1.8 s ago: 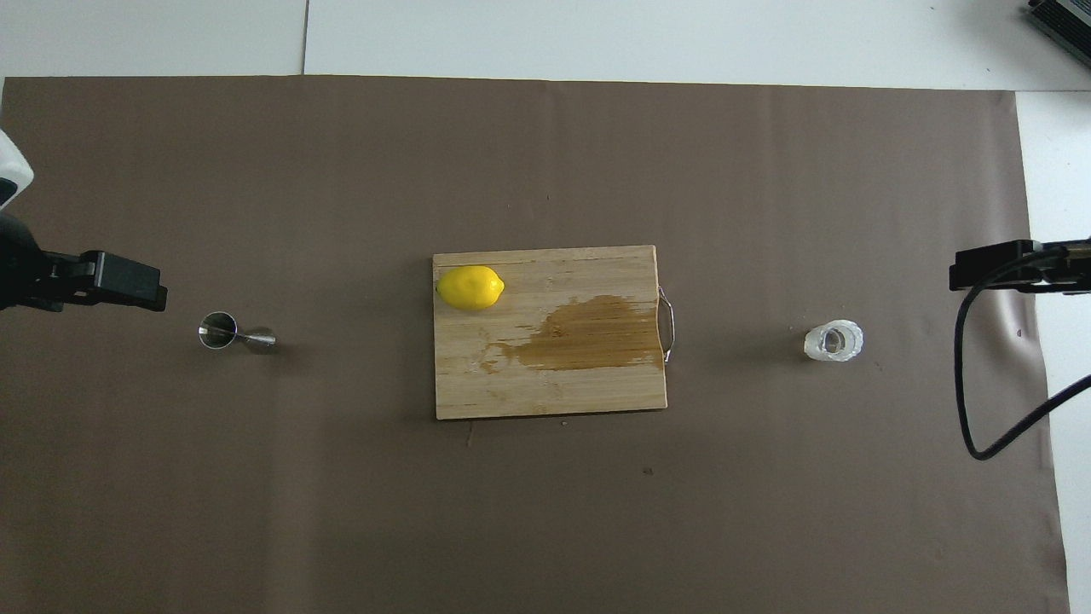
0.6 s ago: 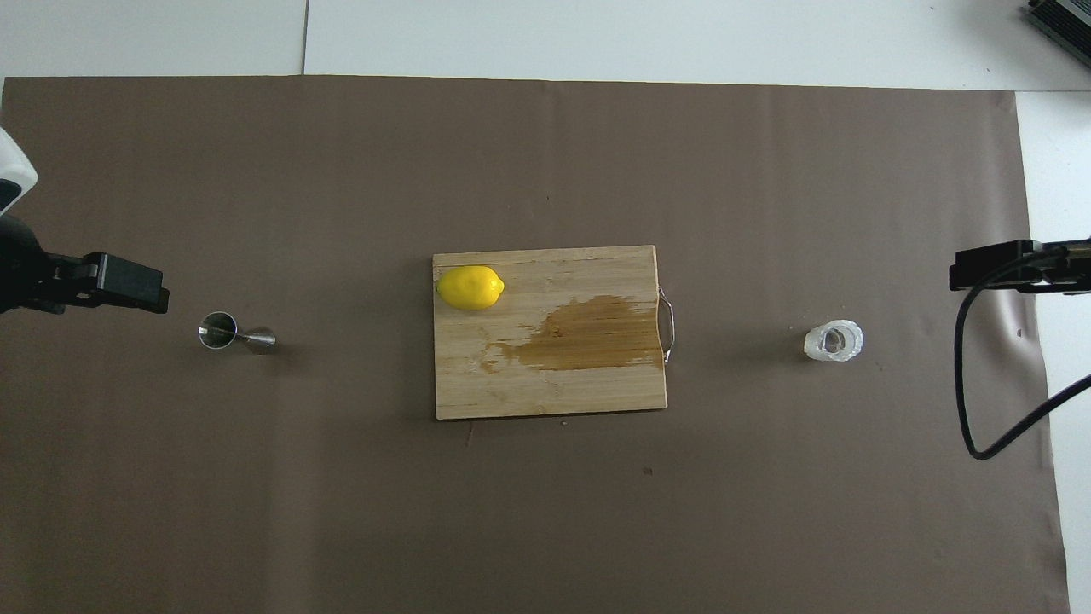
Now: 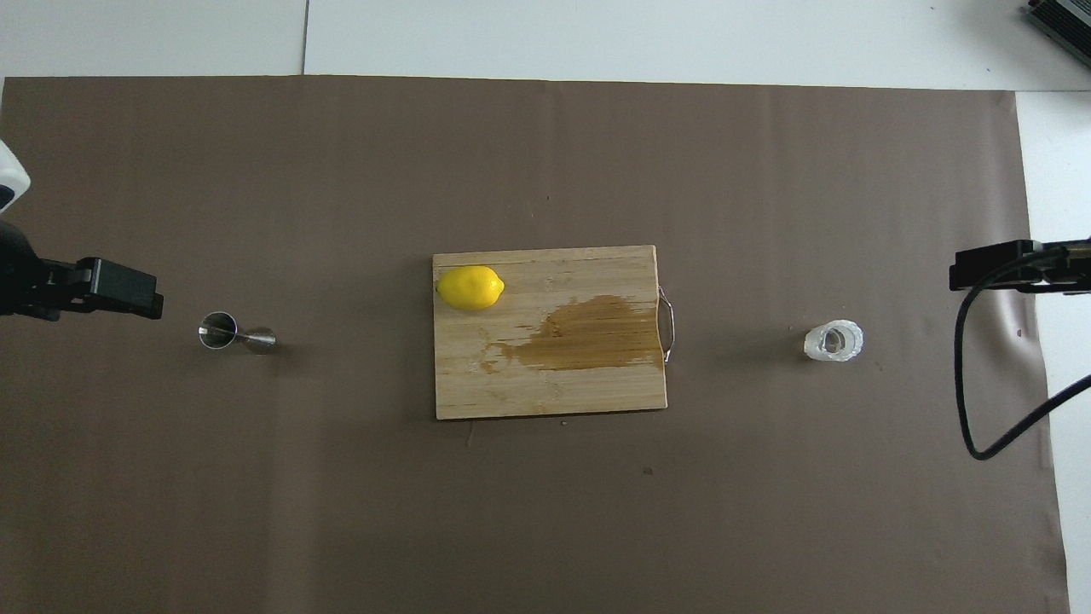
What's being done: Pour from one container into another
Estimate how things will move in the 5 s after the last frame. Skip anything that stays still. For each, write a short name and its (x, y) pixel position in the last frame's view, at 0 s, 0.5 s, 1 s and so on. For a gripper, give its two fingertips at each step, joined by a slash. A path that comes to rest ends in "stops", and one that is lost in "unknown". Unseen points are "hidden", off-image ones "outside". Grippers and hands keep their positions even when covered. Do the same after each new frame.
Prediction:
robot's left gripper: (152, 307)/(54, 309) (165, 313)/(73, 326) (178, 283)/(97, 315) (177, 267)/(128, 334) (167, 270)/(165, 346) (168, 288)/(194, 351) (175, 305)/(208, 360) (185, 299)/(223, 349) (196, 298)/(233, 348) stops
robot's right gripper: (1067, 280)/(960, 277) (1067, 280)/(960, 277) (1067, 280)/(960, 277) (1067, 280)/(960, 277) (1067, 280)/(960, 277) (1065, 281)/(958, 279) (1020, 270)/(922, 268) (1014, 288)/(917, 289) (1017, 288)/(920, 290) (1024, 288)/(927, 289) (1028, 288)/(931, 288)

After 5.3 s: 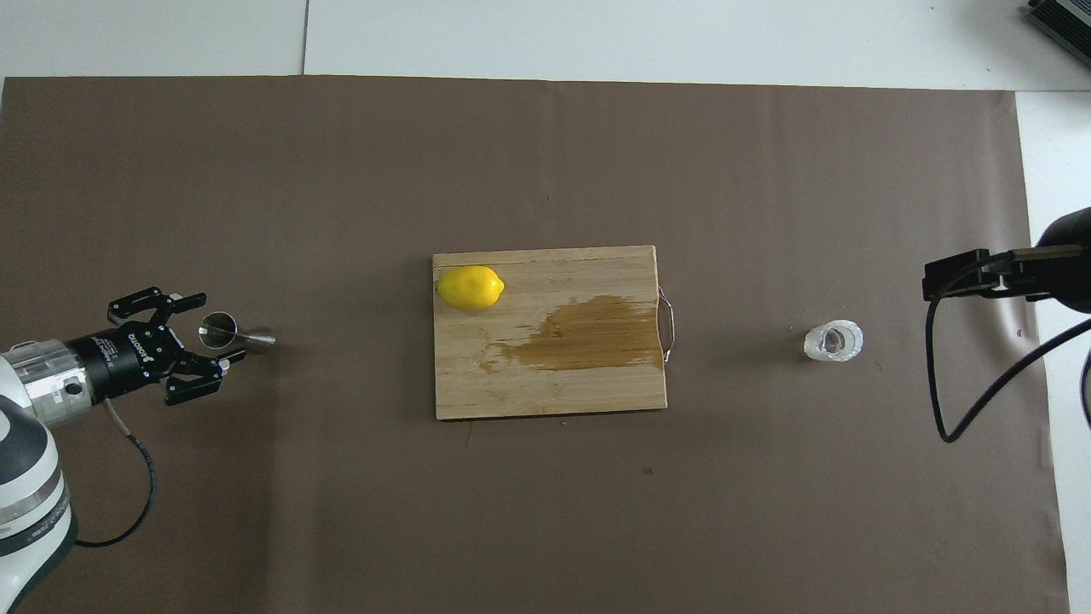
steel jigger: (235, 334) (235, 333) (237, 320) (265, 290) (307, 258) (500, 254) (581, 292) (612, 328) (616, 334) stops
robot's left gripper: (203, 299)/(238, 347) (209, 302)/(239, 341) (221, 297)/(241, 324) (262, 258)/(280, 289) (345, 210)/(365, 244) (491, 224)/(514, 256) (575, 265)/(602, 293) (608, 307)/(634, 333) (617, 316)/(642, 342) (601, 297)/(648, 347) (583, 241)/(633, 298)
robot's right gripper: (1028, 288)/(931, 288) (1025, 288)/(928, 290) (1023, 288)/(928, 293) (1025, 288)/(929, 294) (1028, 288)/(931, 294) (1028, 288)/(931, 294) (1028, 288)/(931, 294) (1027, 288)/(931, 294) (1028, 290)/(932, 295) (1027, 289)/(932, 297) (1026, 288)/(944, 325)

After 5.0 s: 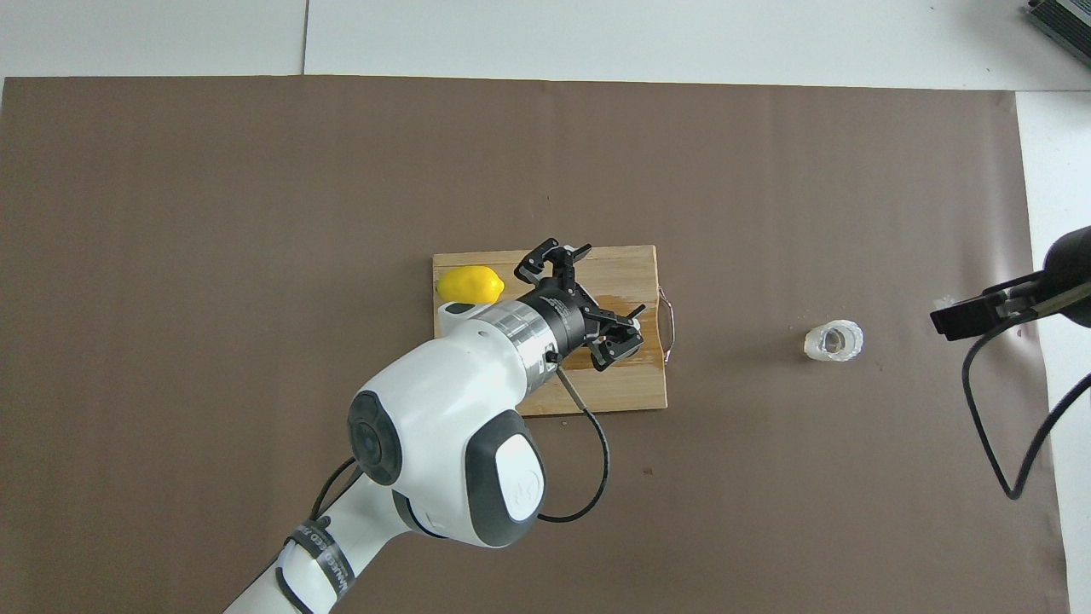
small clear glass: (834, 341) (834, 341) (834, 341) (834, 341) (834, 341) (833, 341) (828, 347) (812, 331) (755, 295) (719, 280) (673, 298)
robot's left gripper: (587, 246)/(637, 302) (495, 173)/(537, 238) (407, 158)/(425, 233) (328, 154)/(302, 222) (223, 154)/(169, 199) (136, 179)/(61, 203) (131, 234)/(34, 235) (148, 258)/(53, 258) (158, 280)/(65, 285) stops
robot's right gripper: (1026, 288)/(943, 323) (1010, 298)/(958, 359) (939, 311)/(922, 382) (892, 310)/(895, 376) (849, 309)/(856, 370) (830, 324)/(836, 381) (815, 331)/(817, 362) (795, 308)/(795, 341) (746, 282)/(743, 316) (705, 268)/(700, 304) (688, 279)/(686, 316)

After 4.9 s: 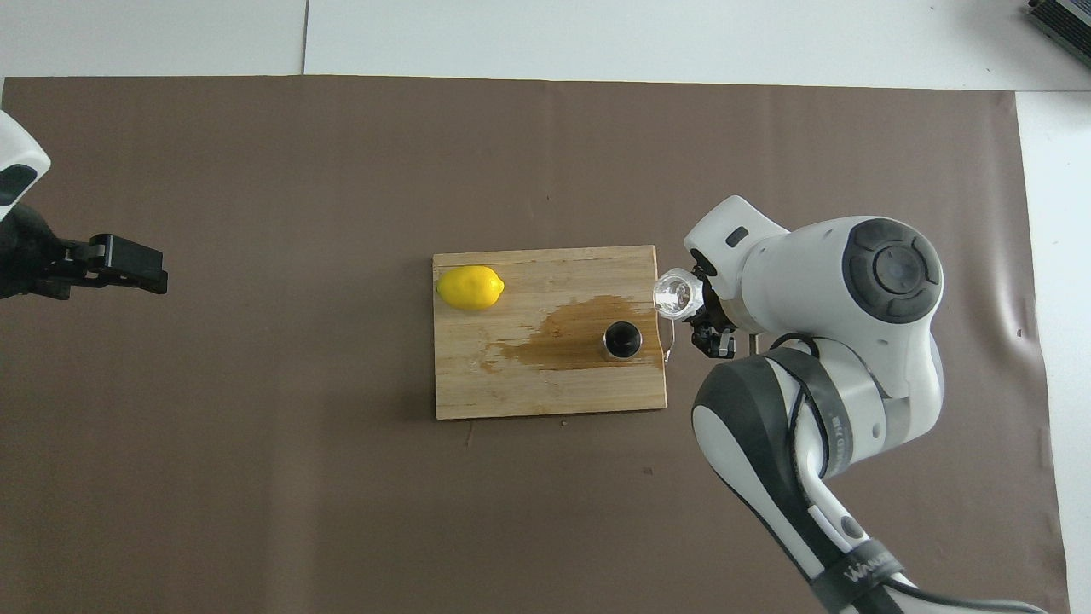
small clear glass: (678, 295) (653, 311) (643, 323) hidden (661, 321) (662, 322) (666, 321) (662, 324) (668, 326) (665, 329) (659, 333)
robot's right gripper: (690, 277)/(688, 314) (672, 289)/(671, 325) (666, 295)/(667, 332) (670, 299)/(674, 335) (666, 301)/(669, 337) (670, 304)/(671, 340) (669, 299)/(669, 335) (673, 303)/(672, 338) stops

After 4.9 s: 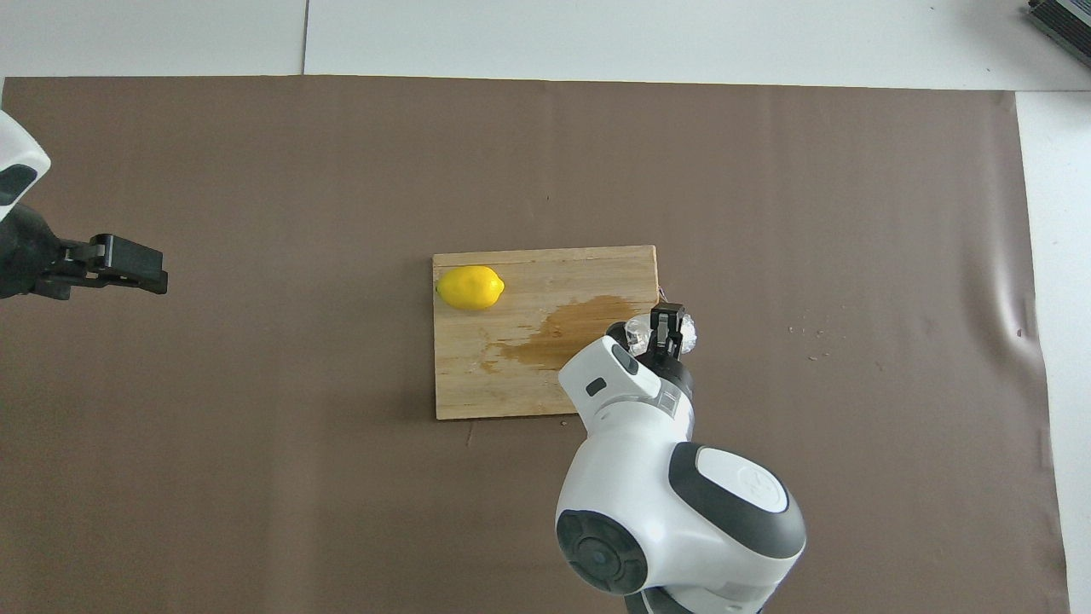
small clear glass: (660, 333) (657, 334) (655, 334) (658, 336) (660, 338) (669, 332) (686, 324) (737, 313) (779, 321) (801, 333) (823, 345)
robot's right gripper: (674, 309)/(672, 342) (673, 309)/(671, 342) (669, 312)/(663, 346) (672, 315)/(663, 349) (680, 325)/(668, 359) (690, 321)/(679, 356) (715, 307)/(707, 341) (758, 298)/(753, 332) (792, 316)/(787, 348) (817, 331)/(812, 361) (826, 325)/(818, 380)

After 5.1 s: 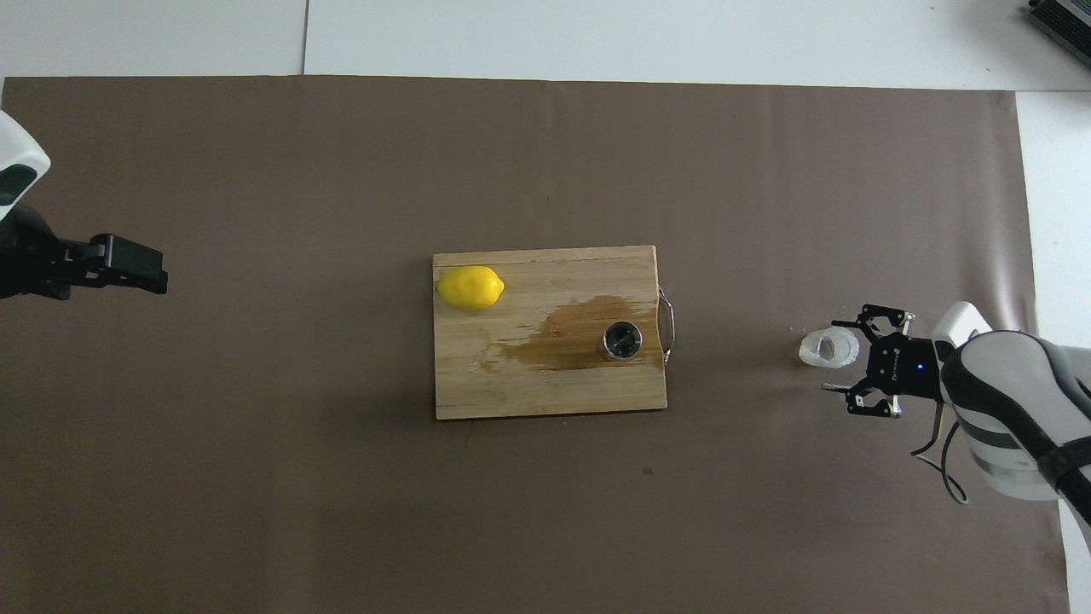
robot's right gripper: (832, 324)/(824, 382) (870, 313)/(857, 373) (927, 294)/(912, 357) (1002, 258)/(974, 325) (1025, 224)/(977, 283) (1013, 175)/(943, 217) (992, 187)/(905, 201) (976, 222)/(877, 219) (979, 246)/(880, 240) (1005, 259)/(906, 250) (1016, 277)/(917, 268)

